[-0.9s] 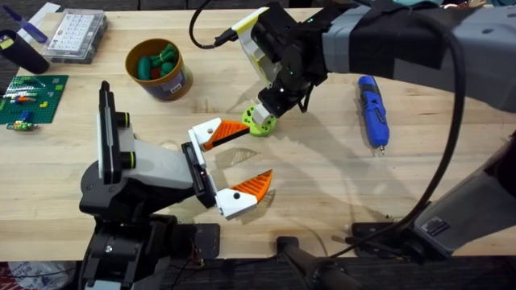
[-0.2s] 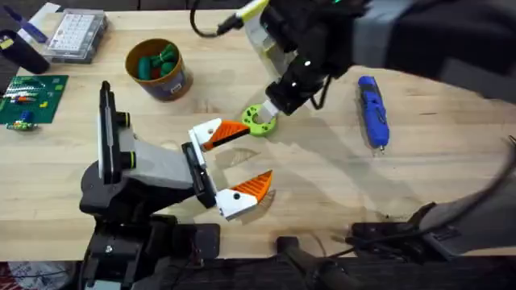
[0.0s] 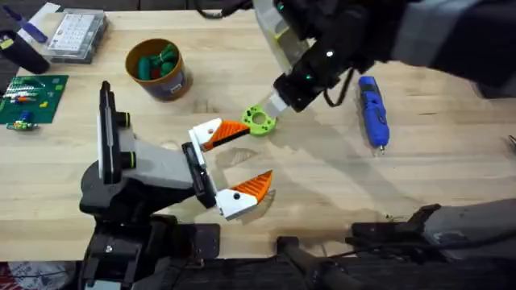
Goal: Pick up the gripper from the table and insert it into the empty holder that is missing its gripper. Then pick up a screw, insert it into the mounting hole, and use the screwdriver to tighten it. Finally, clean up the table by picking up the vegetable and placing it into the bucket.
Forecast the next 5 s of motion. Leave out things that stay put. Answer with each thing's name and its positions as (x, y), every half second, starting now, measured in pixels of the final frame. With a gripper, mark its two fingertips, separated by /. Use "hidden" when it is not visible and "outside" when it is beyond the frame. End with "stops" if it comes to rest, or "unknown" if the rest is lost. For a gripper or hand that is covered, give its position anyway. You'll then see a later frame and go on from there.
robot's right gripper: (273, 110)/(290, 95) (283, 114)/(300, 98) (257, 114)/(272, 99) (244, 114)/(258, 100) (240, 118)/(254, 104) (240, 119)/(251, 108) (245, 113)/(245, 113) (244, 115)/(247, 112) (242, 113)/(248, 106) (239, 124)/(246, 116) (242, 123)/(248, 115)

